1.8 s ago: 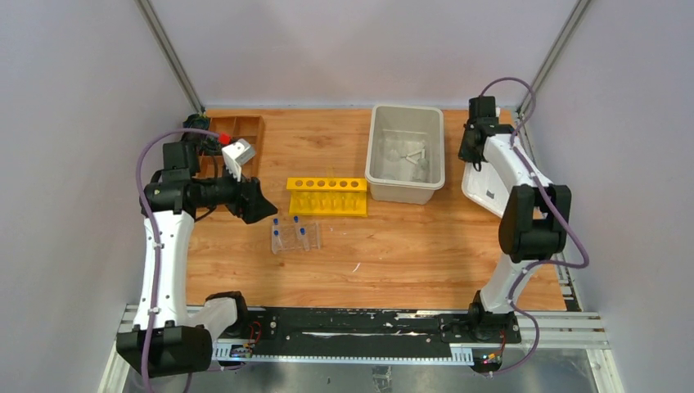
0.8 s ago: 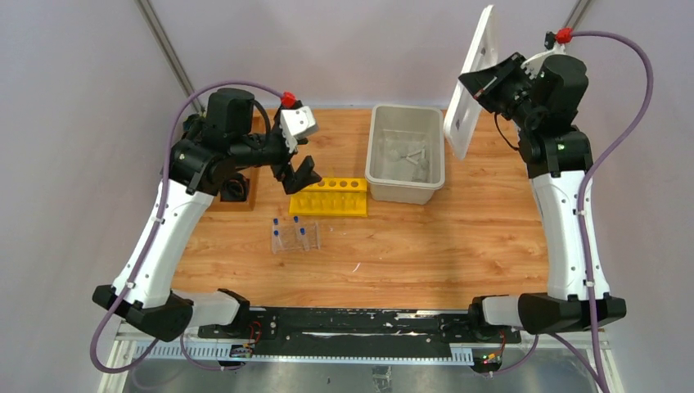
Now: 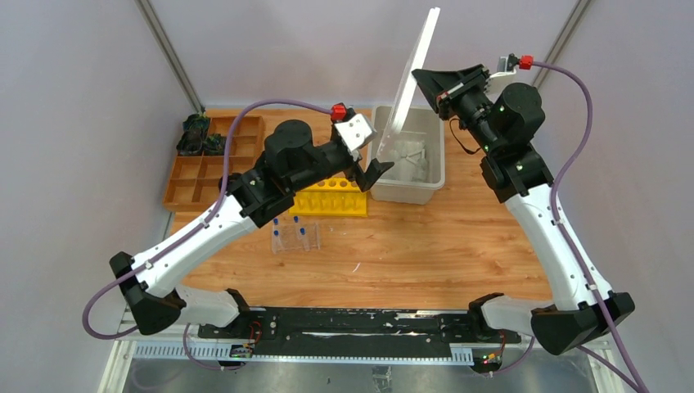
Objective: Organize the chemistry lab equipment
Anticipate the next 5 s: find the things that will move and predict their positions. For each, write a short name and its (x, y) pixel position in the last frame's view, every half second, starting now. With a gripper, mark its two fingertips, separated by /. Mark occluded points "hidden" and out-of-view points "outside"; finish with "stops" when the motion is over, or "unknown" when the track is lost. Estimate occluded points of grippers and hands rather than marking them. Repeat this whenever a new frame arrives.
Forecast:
white bin lid: (409, 85) (409, 82) (416, 75) (420, 84) (410, 96) (404, 124) (401, 138) (402, 147) (402, 151) stops
robot's left gripper: (371, 125)/(394, 161) (375, 125)/(395, 150) (373, 124)/(378, 129) (370, 99)/(374, 104) (375, 106)/(377, 110) (379, 129)/(378, 134) (379, 146)/(377, 155) (382, 153)/(375, 178) (391, 167)/(382, 199) (384, 137)/(386, 173) (365, 138)/(377, 163)
robot's right gripper: (415, 71)/(415, 72) (411, 75)/(411, 75) (413, 74)/(413, 74) (424, 84)/(421, 99) (454, 123)/(462, 137) (467, 140)/(479, 154) (456, 147)/(470, 163) (445, 142)/(457, 156) (447, 144)/(454, 151) (448, 137)/(454, 141) (449, 135)/(461, 141)

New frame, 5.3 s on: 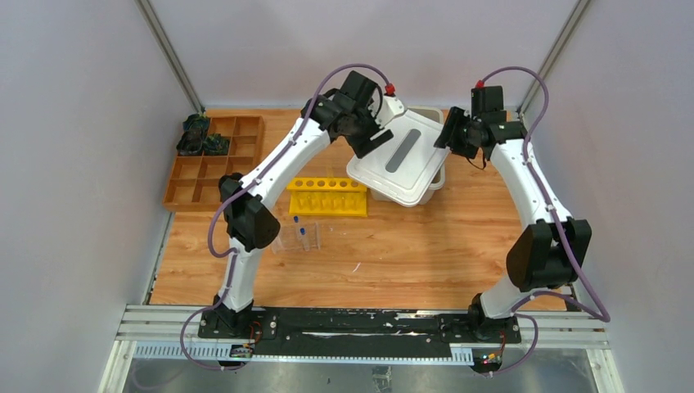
robot's left gripper: (358, 129)/(371, 151) (355, 138)/(366, 158) (358, 144)/(369, 163) (359, 145)/(370, 163) (361, 144)/(373, 162) (361, 147)/(373, 164) (358, 143)/(371, 164) (290, 123)/(317, 151) (225, 199)/(257, 211) (233, 206)/(264, 213) (240, 192)/(270, 196)
robot's right gripper: (437, 145)/(453, 151) (435, 154)/(446, 158) (439, 154)/(447, 155) (442, 140)/(448, 141) (439, 133)/(443, 134) (437, 133)/(446, 134) (435, 132)/(455, 135) (449, 125)/(483, 130) (459, 201)/(493, 206) (465, 211)/(498, 217) (469, 205)/(501, 212)

